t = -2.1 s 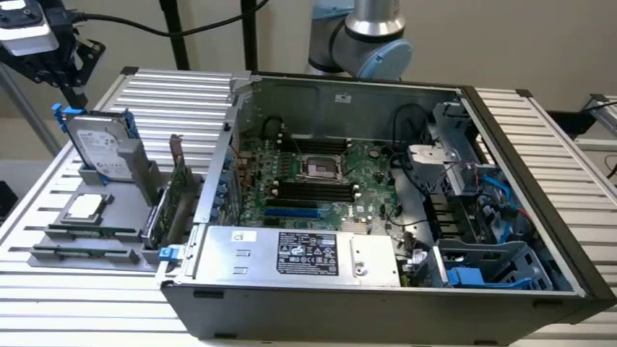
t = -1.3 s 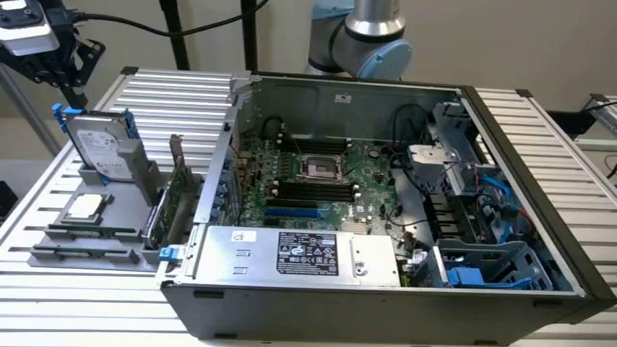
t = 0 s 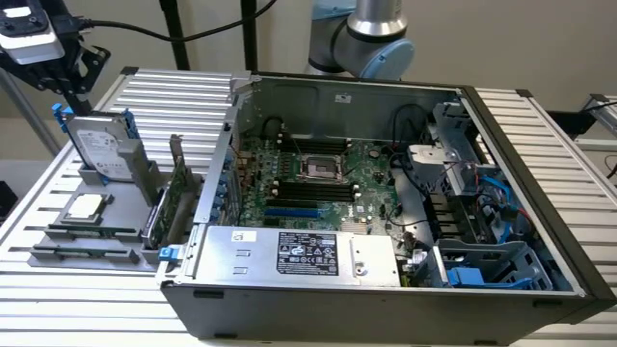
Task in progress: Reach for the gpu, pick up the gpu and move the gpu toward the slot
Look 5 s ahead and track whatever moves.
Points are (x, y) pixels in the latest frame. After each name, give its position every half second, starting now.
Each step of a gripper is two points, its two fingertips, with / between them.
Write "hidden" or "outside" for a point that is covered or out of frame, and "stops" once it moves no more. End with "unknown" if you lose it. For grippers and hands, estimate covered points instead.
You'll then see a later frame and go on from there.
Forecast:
black two-finger gripper: (80, 116)/(88, 114) (86, 124)/(94, 122) (92, 131)/(100, 130) (104, 141)/(112, 140) (118, 151)/(126, 150) (127, 157)/(134, 156) (133, 160)/(140, 159) (139, 164)/(146, 162) (145, 167)/(151, 165) (141, 167)/(155, 165) (137, 167)/(159, 166)

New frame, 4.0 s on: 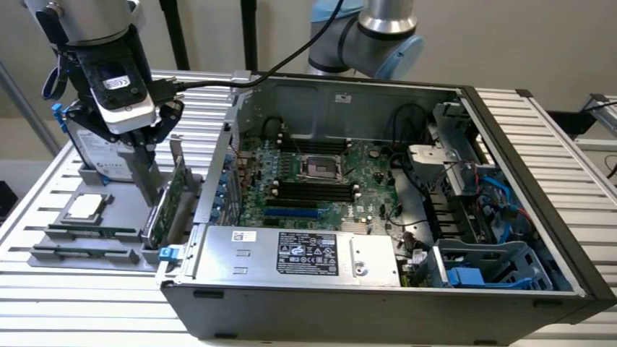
black two-finger gripper: (145, 167)/(151, 165) (141, 167)/(155, 165) (137, 167)/(159, 166) (135, 169)/(162, 167) (137, 173)/(165, 171) (140, 178)/(167, 176) (143, 183)/(169, 180) (146, 189)/(171, 186) (148, 194)/(173, 191) (150, 199)/(175, 196) (152, 200)/(176, 197)

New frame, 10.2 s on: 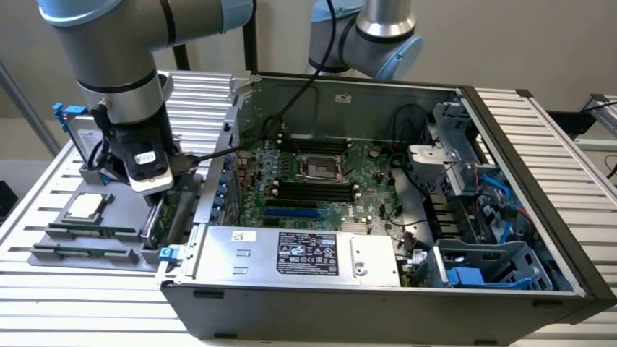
green graphics card: (164, 203) (164, 204) (164, 204) (164, 204) (164, 204) (162, 202) (160, 200) (158, 197) (156, 194) (154, 189) (150, 180)
black two-finger gripper: (158, 207)/(169, 207) (157, 206)/(168, 207) (157, 205)/(168, 206) (157, 205)/(168, 206) (157, 205)/(168, 206) (155, 202)/(166, 203) (153, 198)/(164, 199) (150, 194)/(162, 195) (148, 190)/(160, 191) (145, 183)/(158, 184) (141, 170)/(154, 171)

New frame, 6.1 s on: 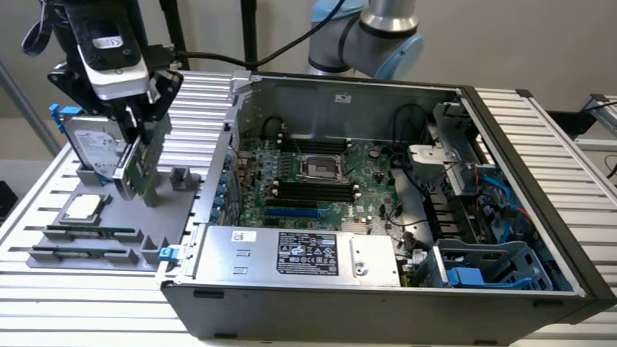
green graphics card: (141, 160) (147, 149) (160, 138) (176, 132) (194, 128) (212, 128) (231, 127) (252, 128) (274, 131) (294, 134) (309, 136)
black two-finger gripper: (131, 143)/(147, 144) (137, 128)/(154, 129) (149, 115)/(167, 116) (168, 108)/(185, 109) (186, 104)/(205, 105) (207, 105)/(225, 106) (227, 106)/(245, 107) (248, 108)/(265, 109) (268, 111)/(285, 112) (288, 114)/(304, 115) (303, 117)/(319, 118)

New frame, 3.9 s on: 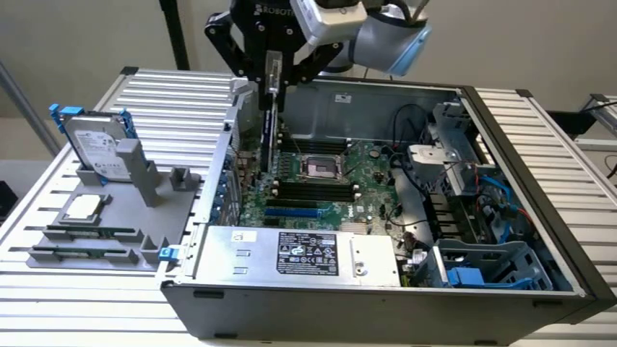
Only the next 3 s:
green graphics card: (270, 130) (290, 133) (306, 136) (318, 137) (329, 139) (340, 141) (352, 143)
black two-finger gripper: (264, 110)/(281, 111) (284, 113)/(300, 114) (300, 116)/(317, 117) (312, 118)/(328, 119) (323, 119)/(339, 121) (334, 121)/(350, 123) (345, 122)/(362, 124)

